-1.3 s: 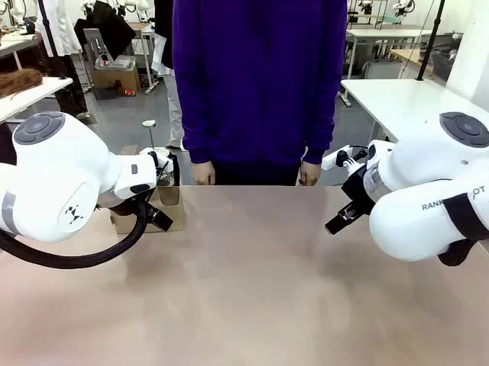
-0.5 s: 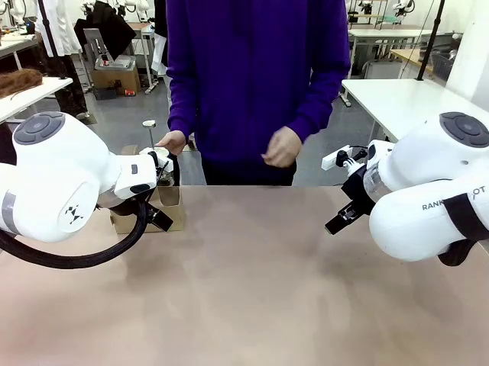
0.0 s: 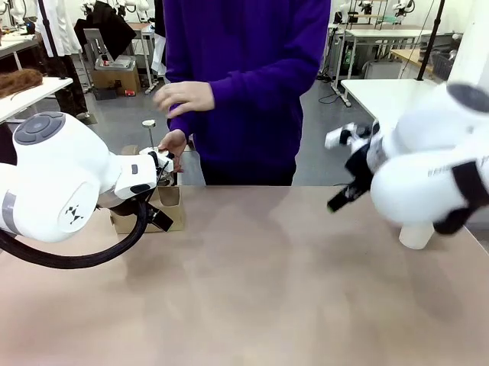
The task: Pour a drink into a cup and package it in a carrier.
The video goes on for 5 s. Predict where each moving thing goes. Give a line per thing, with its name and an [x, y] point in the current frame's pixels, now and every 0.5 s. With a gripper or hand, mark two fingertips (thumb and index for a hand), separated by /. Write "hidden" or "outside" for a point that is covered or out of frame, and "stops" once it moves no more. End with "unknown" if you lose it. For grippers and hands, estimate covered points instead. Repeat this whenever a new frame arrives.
hand on the right: [167, 115]/[154, 101] [158, 122]/[143, 113] [149, 128]/[132, 125] [140, 135]/[121, 137] [142, 138]/[122, 140] [143, 141]/[123, 142] [144, 143]/[124, 144] [145, 146]/[126, 145] [147, 147]/[128, 146] [147, 140]/[132, 147] [149, 131]/[135, 141]
robot's right gripper: [354, 193]/[328, 210] [393, 124]/[374, 134] [458, 125]/[459, 133] [455, 154]/[463, 161] [457, 155]/[465, 162] [465, 164]/[476, 177] [465, 184]/[475, 202] [447, 200]/[455, 219] [436, 205]/[442, 224] [425, 206]/[431, 225] [413, 206]/[420, 225]

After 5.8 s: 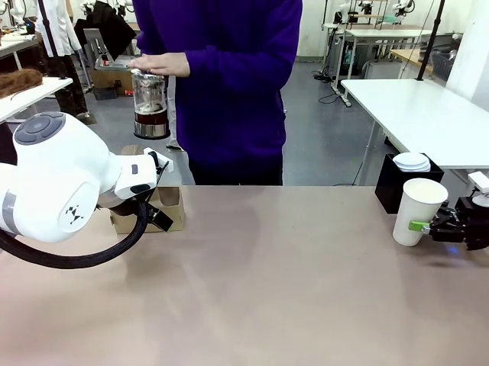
white paper cup: [418, 211] [416, 211] [391, 195] [365, 179] [342, 170] [324, 170] [306, 171] [296, 172] stops
glass French press: [151, 104] [144, 101] [163, 97] [182, 94] [203, 96] [227, 108] [251, 120] [266, 127] stops
hand on the left: [151, 78]/[156, 88] [145, 74]/[151, 85] [162, 71]/[165, 82] [179, 69]/[179, 79] [200, 71]/[197, 82] [227, 82]/[221, 92] [254, 93]/[245, 103] [274, 100]/[263, 110] [281, 101]/[270, 110] [285, 102]/[274, 110] [286, 103]/[276, 110]
hand on the right: [144, 64]/[127, 65] [138, 57]/[122, 59] [161, 56]/[146, 56] [184, 54]/[169, 53] [207, 58]/[198, 58] [231, 69]/[233, 75] [255, 81]/[269, 92] [272, 91]/[293, 106] [278, 95]/[298, 113] [281, 96]/[300, 117] [283, 96]/[302, 120]
robot's right gripper: [402, 206]/[409, 224] [399, 207]/[405, 221] [399, 205]/[404, 218] [374, 171]/[374, 178] [316, 169]/[310, 174] [292, 167]/[284, 173] stops

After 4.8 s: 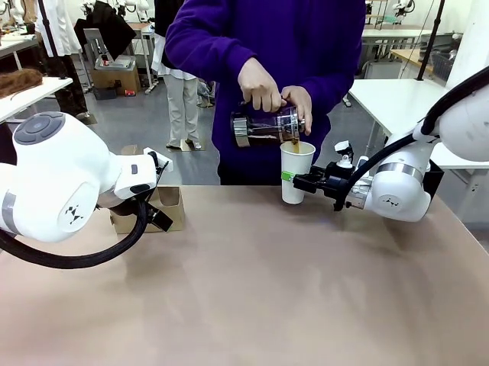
glass French press: [267, 127] [268, 127] [270, 127] [267, 134] [264, 140] [228, 147] [172, 160] [148, 168] stops
hand on the left: [286, 102]/[275, 110] [287, 104]/[278, 111] [290, 104]/[280, 111] [273, 110]/[267, 119] [257, 116]/[253, 126] [219, 119]/[214, 131] [173, 134]/[170, 145] [154, 145]/[155, 153] [158, 158]/[157, 166] [183, 165]/[180, 174] [219, 164]/[216, 175]
hand on the right: [282, 96]/[301, 119] [283, 97]/[303, 121] [285, 98]/[306, 123] [271, 95]/[292, 118] [258, 93]/[278, 113] [220, 95]/[227, 116] [166, 111]/[156, 134] [144, 123]/[129, 145] [229, 135]/[226, 147] [308, 132]/[317, 138] [346, 115]/[361, 122]

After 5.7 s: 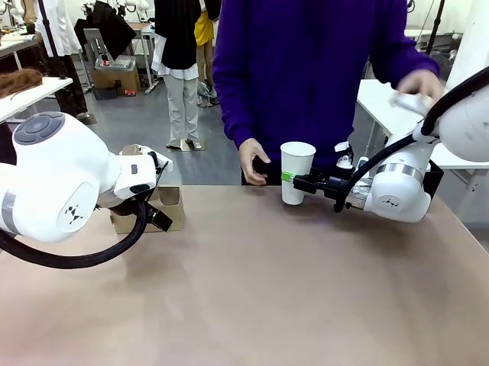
white paper cup: [295, 173] [295, 173] [295, 173] [295, 173] [295, 173] [295, 173] [295, 173] [295, 173] [295, 173] [300, 165] [306, 154]
glass French press: [147, 169] [147, 169] [147, 169] [147, 169] [147, 169] [147, 169] [147, 169] [147, 169] [147, 169] [160, 167] [176, 164]
white plastic lid: [410, 103] [300, 145] [297, 148] [297, 150] [297, 151] [297, 150] [298, 149] [298, 149] [298, 149] [303, 139] [309, 127]
hand on the left: [269, 162]/[267, 177] [280, 159]/[281, 191] [281, 157]/[283, 188] [281, 156]/[288, 190] [280, 159]/[287, 190] [282, 157]/[283, 188] [262, 160]/[267, 174] [215, 169]/[221, 172] [187, 180]/[183, 182] [184, 165]/[177, 167] [187, 143]/[178, 146]
hand on the right: [398, 91]/[422, 101] [293, 133]/[293, 149] [289, 136]/[287, 153] [280, 143]/[280, 156] [278, 146]/[279, 158] [281, 141]/[298, 153] [298, 137]/[307, 142] [327, 163]/[332, 171] [310, 168]/[314, 175] stops

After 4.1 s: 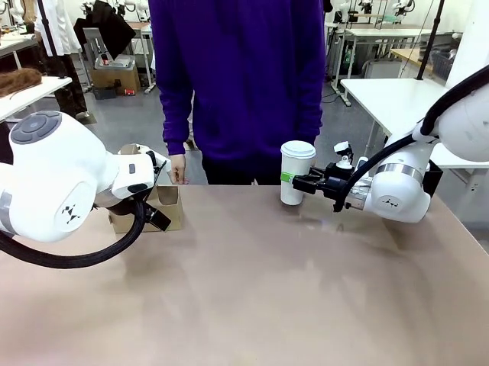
white paper cup: [295, 173] [301, 163] [307, 152] [329, 111] [343, 89] stops
glass French press: [147, 169] [163, 166] [179, 164] [254, 149] [324, 126] [351, 107] hidden hidden hidden hidden hidden
white plastic lid: [298, 149] [304, 137] [310, 125] [334, 77] [348, 47] stops
hand on the left: [182, 182]/[176, 185] [185, 160]/[177, 163] [187, 139]/[179, 142] [246, 127]/[243, 136] [310, 113]/[309, 122] [334, 93]/[333, 103] outside outside outside outside outside
hand on the right: [307, 169]/[310, 175] [311, 169]/[314, 175] [315, 169]/[318, 175] [315, 162]/[316, 168] outside outside [387, 79]/[390, 82] outside outside outside [373, 114]/[378, 117]
robot's left gripper: [167, 228]/[142, 211] [167, 228]/[142, 211] [167, 228]/[141, 211] [167, 228]/[142, 211] [167, 228]/[142, 211] [167, 228]/[142, 211] [167, 228]/[142, 211] [167, 228]/[142, 211] [167, 206]/[138, 191] [159, 160]/[122, 154] [154, 148]/[117, 147]
robot's right gripper: [290, 170]/[282, 176] [290, 170]/[282, 176] [296, 159]/[287, 165] [322, 106]/[314, 112] [330, 86]/[323, 90] stops

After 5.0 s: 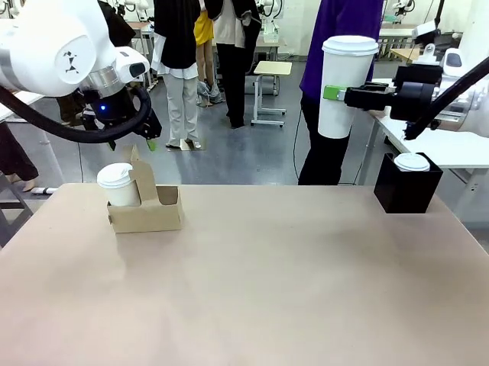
brown cardboard cup carrier: [145, 200] [145, 200] [145, 200] [145, 200] [147, 199] [153, 193] [195, 205] [225, 231] [245, 252] stops
white lidded paper cup: [123, 194] [123, 194] [123, 194] [123, 194] [124, 193] [130, 187] [169, 197] [199, 222] [221, 243] stops
hand on the left: outside [296, 115]/[292, 120] [273, 114]/[270, 119] [236, 113]/[233, 117] [220, 116]/[217, 119] [219, 121]/[216, 125] [216, 127]/[212, 131] [206, 140]/[202, 144] [201, 153]/[196, 158] [222, 162]/[216, 165] [219, 171]/[214, 176]
hand on the right: [373, 114]/[378, 117] outside outside [288, 113]/[289, 117] [288, 119]/[288, 122] [288, 129]/[287, 133] [290, 133]/[290, 137] [288, 136]/[288, 140] [288, 143]/[289, 148] [308, 169]/[306, 173] [312, 172]/[310, 176]
robot's left gripper: [154, 148]/[117, 147] [149, 157]/[127, 157] [145, 157]/[130, 158] [138, 158]/[138, 158] [139, 158]/[138, 158] [143, 148]/[143, 148] [185, 152]/[184, 152] [232, 182]/[231, 182] [252, 207]/[251, 207] [255, 206]/[254, 206] [262, 205]/[246, 204]

